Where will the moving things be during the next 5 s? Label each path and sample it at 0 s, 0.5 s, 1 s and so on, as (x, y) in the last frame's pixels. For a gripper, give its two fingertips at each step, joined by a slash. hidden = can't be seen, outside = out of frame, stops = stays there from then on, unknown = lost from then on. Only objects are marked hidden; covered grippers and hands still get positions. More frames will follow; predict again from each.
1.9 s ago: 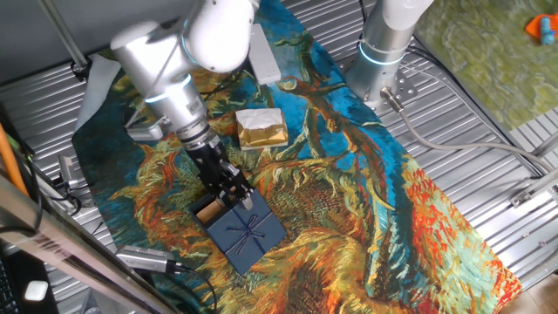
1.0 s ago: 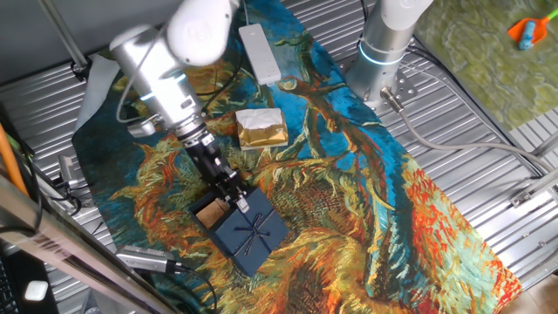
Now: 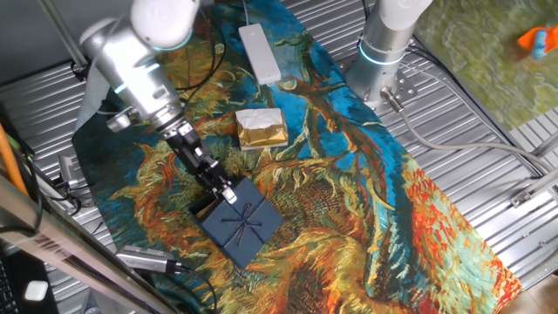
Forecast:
blue gift box lid with ribbon: (244, 223) (243, 217) (237, 215) (232, 212) (231, 210) stops
orange toy shovel: (541, 38) (549, 21) (547, 3) hidden hidden hidden hidden hidden (544, 6) (545, 21) (547, 35)
blue caterpillar toy: (539, 44) (555, 26) (555, 7) hidden hidden hidden hidden hidden (554, 12) (553, 25) (553, 39)
gripper: (232, 200)/(227, 200) (233, 193)/(228, 194) (223, 192)/(219, 192) (219, 187)/(214, 188) (217, 186)/(213, 187) (216, 187)/(212, 188) (215, 188)/(211, 190) stops

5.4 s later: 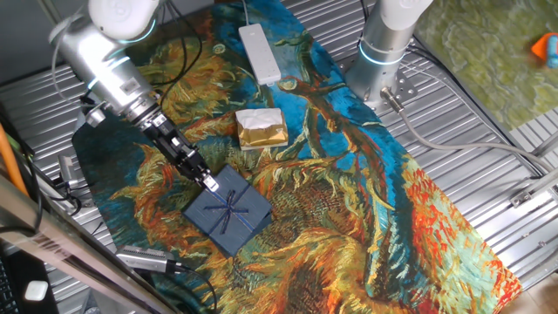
orange toy shovel: (548, 46) (546, 29) (540, 15) (543, 24) (556, 39) (546, 24) (534, 13) (544, 24) (551, 32) (546, 32) (539, 25)
blue caterpillar toy: (553, 51) (552, 34) (541, 20) (547, 28) hidden (554, 29) (537, 18) (550, 30) hidden (549, 37) (541, 30)

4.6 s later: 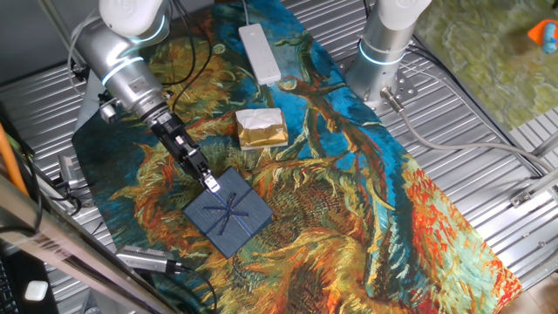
orange toy shovel: (545, 31) (538, 24) (540, 22) (547, 29) (545, 31) (539, 26) (535, 14) (551, 18) (551, 14) (552, 10) (552, 8)
blue caterpillar toy: (549, 37) (539, 29) (544, 27) (553, 34) (551, 36) (542, 34) (522, 34) (493, 57) stops

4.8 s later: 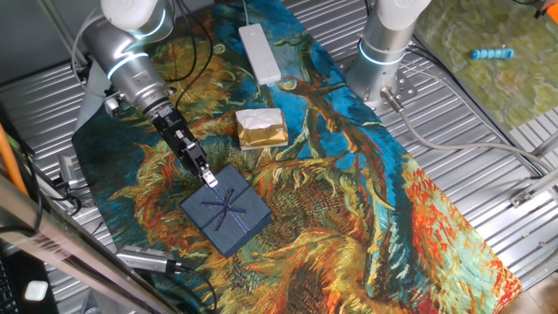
orange toy shovel: (552, 8) hidden hidden hidden hidden hidden hidden hidden (555, 20) hidden hidden

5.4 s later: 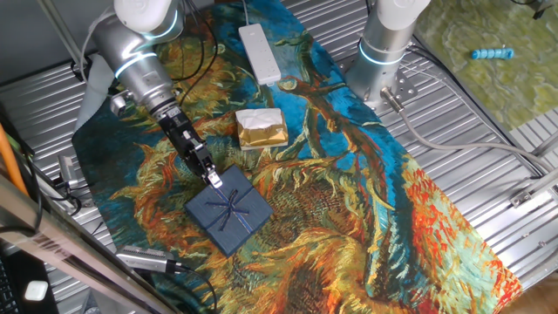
blue gift box lid with ribbon: (230, 210) (238, 223) stops
gripper: (218, 185)/(215, 187) (218, 183)/(213, 185) (218, 181)/(209, 183) (222, 177)/(209, 176) (222, 173)/(208, 171) stops

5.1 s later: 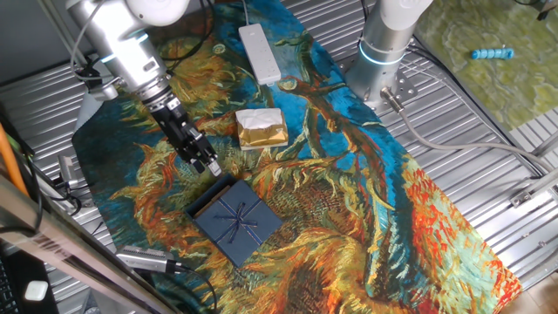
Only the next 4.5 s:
orange toy shovel: hidden hidden hidden (543, 40) (540, 36) (538, 34) (541, 32) (544, 29) (547, 20) (552, 12)

